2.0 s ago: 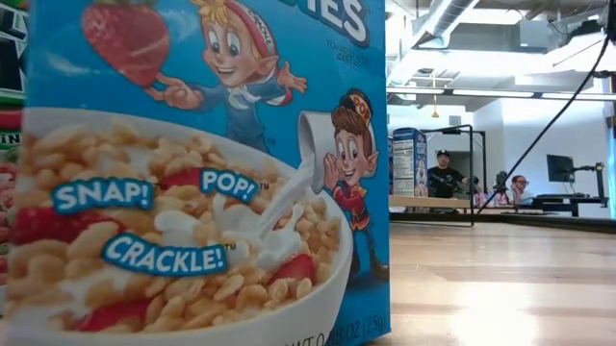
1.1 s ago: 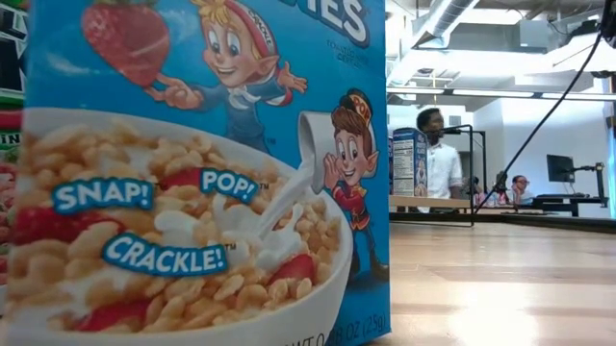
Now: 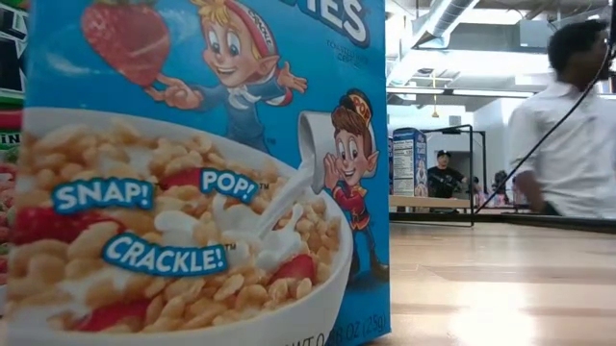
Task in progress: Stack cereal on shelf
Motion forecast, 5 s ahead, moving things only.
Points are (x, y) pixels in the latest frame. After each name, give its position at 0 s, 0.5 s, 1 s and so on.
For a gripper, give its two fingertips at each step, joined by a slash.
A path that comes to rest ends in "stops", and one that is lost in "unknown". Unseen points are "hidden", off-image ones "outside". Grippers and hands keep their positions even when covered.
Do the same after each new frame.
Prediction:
green Apple Jacks cereal box: hidden hidden (604, 108) (479, 66) hidden hidden hidden hidden hidden hidden hidden
robot's left gripper: (228, 37)/(254, 12) (228, 37)/(255, 12) (231, 35)/(257, 8) (231, 24)/outside (215, 2)/outside (195, 3)/outside (190, 4)/outside stops
robot's right gripper: outside outside outside outside (407, 33)/(394, 33) (353, 75)/(340, 75) (351, 86)/(338, 86) (350, 91)/(336, 92) (350, 90)/(335, 91) (349, 90)/(327, 90) (364, 59)/(343, 65)

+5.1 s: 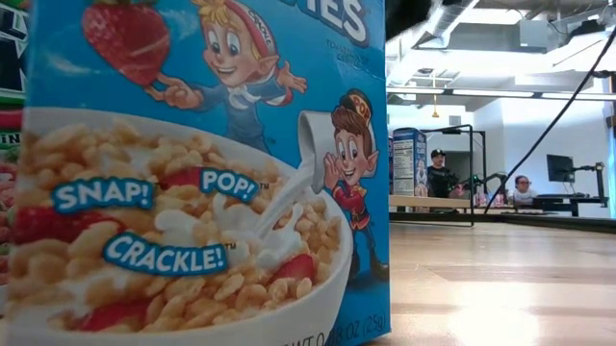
robot's left gripper: (188, 6)/outside (190, 4)/outside (193, 6)/outside (196, 9)/outside (195, 10)/outside (194, 11)/outside (194, 11)/outside (194, 11)/outside outside outside outside
robot's right gripper: (377, 44)/(356, 51) outside (400, 65)/(398, 67) (373, 110)/(372, 111) (366, 129)/(364, 129) (361, 126)/(360, 127) (365, 129)/(364, 130) (359, 125)/(358, 126) (372, 53)/(367, 58) outside outside

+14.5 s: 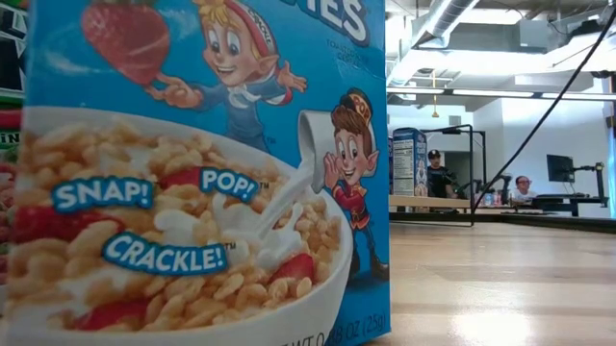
blue Frosted Flakes cereal box: hidden hidden hidden (422, 111) (432, 133) (435, 150) (433, 157) (431, 159) (430, 160) (434, 160) (437, 160)
robot's right gripper: outside outside outside (425, 74)/(421, 84) (438, 100)/(434, 109) (437, 116)/(432, 123) (436, 121)/(432, 126) (440, 138)/(436, 146) (440, 143)/(437, 151) (446, 144)/(445, 151) (445, 155)/(446, 162)

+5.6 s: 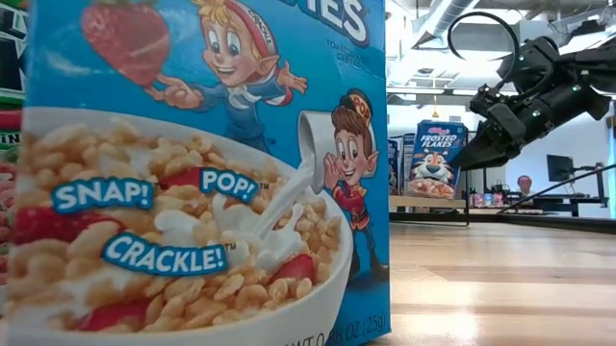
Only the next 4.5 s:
robot's right gripper: (449, 163)/(449, 170) (452, 166)/(455, 172) (458, 168)/(462, 173) (460, 169)/(464, 174) (446, 168)/(448, 173) (438, 159)/(442, 168) (451, 161)/(455, 168) (469, 152)/(474, 160) outside outside

